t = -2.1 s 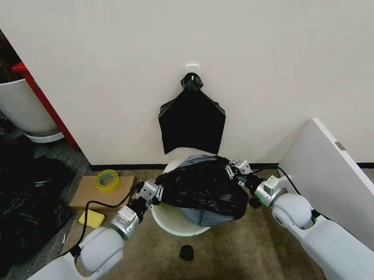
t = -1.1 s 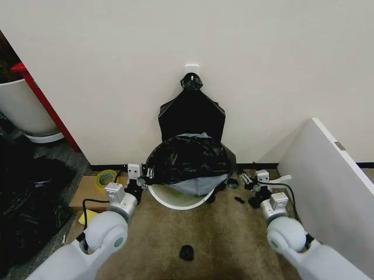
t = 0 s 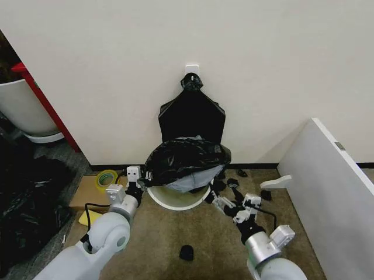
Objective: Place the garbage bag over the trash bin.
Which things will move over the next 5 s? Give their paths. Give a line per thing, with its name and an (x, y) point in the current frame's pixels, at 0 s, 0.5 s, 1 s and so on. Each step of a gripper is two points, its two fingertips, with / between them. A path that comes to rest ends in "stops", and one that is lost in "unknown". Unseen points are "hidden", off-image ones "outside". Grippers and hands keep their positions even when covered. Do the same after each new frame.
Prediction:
black garbage bag: (188, 162) (189, 163) (190, 163) (189, 165) (189, 167) (189, 168) (186, 167) (185, 167) (189, 168) (192, 169) (187, 171)
white round trash bin: (181, 175) (182, 176) (182, 176) (182, 175) (182, 174) (182, 171) (183, 166) (185, 164) (188, 166) (192, 168) (187, 171)
robot's left gripper: (151, 164)/(152, 164) (151, 164)/(152, 164) (153, 165)/(153, 165) (153, 164)/(153, 164) (153, 163)/(153, 163) (153, 158)/(153, 158) (150, 154)/(151, 154) (156, 153)/(156, 153) (158, 162)/(159, 162) (159, 162)/(159, 162) (156, 165)/(156, 165)
robot's right gripper: (231, 186)/(212, 183) (214, 188)/(201, 179) (206, 183)/(197, 176) (204, 179)/(201, 177) (198, 189)/(198, 189) (197, 204)/(197, 204) (190, 218)/(190, 218) (197, 216)/(197, 216) (220, 195)/(220, 195) (222, 200)/(220, 200) (252, 192)/(240, 197)

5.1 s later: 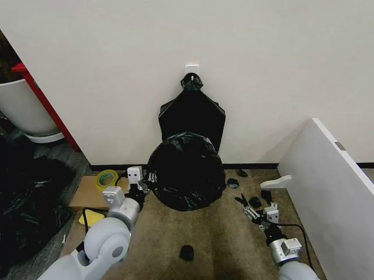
black garbage bag: (186, 171) (191, 178) (193, 176) (201, 188) stops
white round trash bin: (186, 171) (191, 178) (193, 176) (200, 188) stops
robot's left gripper: (155, 165)/(155, 165) (161, 170)/(161, 170) (163, 167)/(163, 167) (171, 177)/(171, 177) (170, 179)/(170, 179) (171, 179)/(171, 179) (170, 179)/(170, 179) (172, 176)/(172, 176) stops
robot's right gripper: (260, 192)/(243, 195) (246, 167)/(224, 168) (203, 179)/(194, 180) (199, 177)/(199, 177) (207, 175)/(207, 175) (216, 172)/(216, 172) (196, 193)/(196, 193) (198, 183)/(198, 183) (194, 192)/(194, 192) (202, 191)/(202, 191) (193, 192)/(193, 192)

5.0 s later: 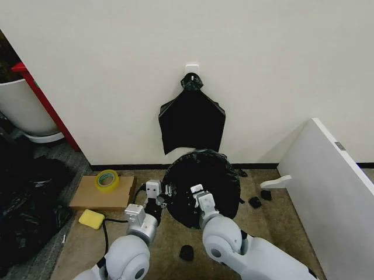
black garbage bag: (202, 189) (203, 189) (203, 190) (203, 191) (201, 189) (193, 189) (182, 186) (170, 179) (160, 173) (161, 171) (163, 175)
white round trash bin: (202, 189) (202, 189) (203, 190) (203, 191) (201, 189) (193, 188) (183, 184) (172, 179) (165, 174) (165, 171) (166, 175)
robot's left gripper: (170, 176)/(170, 176) (171, 176)/(171, 176) (171, 176)/(172, 176) (172, 177)/(172, 177) (171, 177)/(171, 177) (160, 175)/(160, 175) (151, 191)/(151, 191) (132, 189)/(132, 189) (139, 188)/(139, 188) (138, 184)/(138, 184) (142, 188)/(142, 188)
robot's right gripper: (193, 192)/(193, 192) (198, 182)/(198, 182) (208, 181)/(208, 182) (193, 174)/(193, 174) (204, 173)/(204, 173) (189, 170)/(183, 173) (226, 166)/(203, 170) (232, 178)/(207, 182) (220, 180)/(198, 186) (219, 183)/(198, 191) (251, 167)/(227, 172)

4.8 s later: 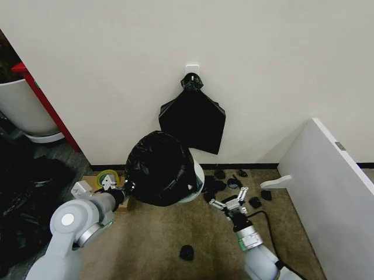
black garbage bag: (161, 169) (165, 183) (174, 192) (182, 201) (188, 207) (188, 201) (189, 199) (197, 213) (201, 225) (192, 216) (190, 210)
white round trash bin: (165, 170) (167, 183) (175, 190) (183, 198) (189, 203) (189, 199) (189, 199) (197, 214) (201, 227) (193, 218) (191, 212)
robot's left gripper: (139, 184)/(139, 184) (139, 182)/(139, 182) (166, 185)/(166, 185) (164, 177)/(164, 177) (168, 180)/(168, 180) (164, 177)/(164, 177) (163, 183)/(163, 183) (168, 205)/(168, 205) (174, 220)/(174, 220) (163, 213)/(163, 213) (162, 208)/(162, 208)
robot's right gripper: (232, 176)/(210, 185) (255, 152)/(231, 158) (238, 152)/(221, 166) (230, 163)/(216, 183) (234, 160)/(217, 176) (242, 150)/(223, 164) (256, 133)/(233, 140) (263, 135)/(238, 140) (246, 136)/(220, 145) stops

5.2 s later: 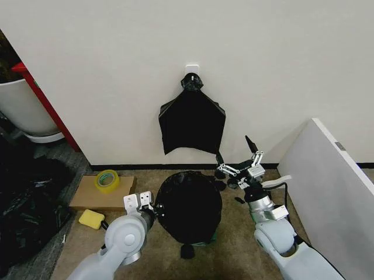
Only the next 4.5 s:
robot's left gripper: (160, 207)/(162, 206) (152, 206)/(166, 203) (143, 208)/(165, 203) (139, 199)/(161, 194) (136, 200)/(157, 194) (139, 177)/(161, 173) (84, 143)/(112, 136) (92, 144)/(118, 138) (93, 147)/(120, 141) (94, 149)/(121, 143)
robot's right gripper: (245, 137)/(219, 147) (246, 137)/(220, 146) (247, 137)/(221, 147) (248, 138)/(222, 147) (249, 137)/(223, 146) (253, 136)/(227, 144) (268, 136)/(242, 140) (276, 144)/(251, 148) stops

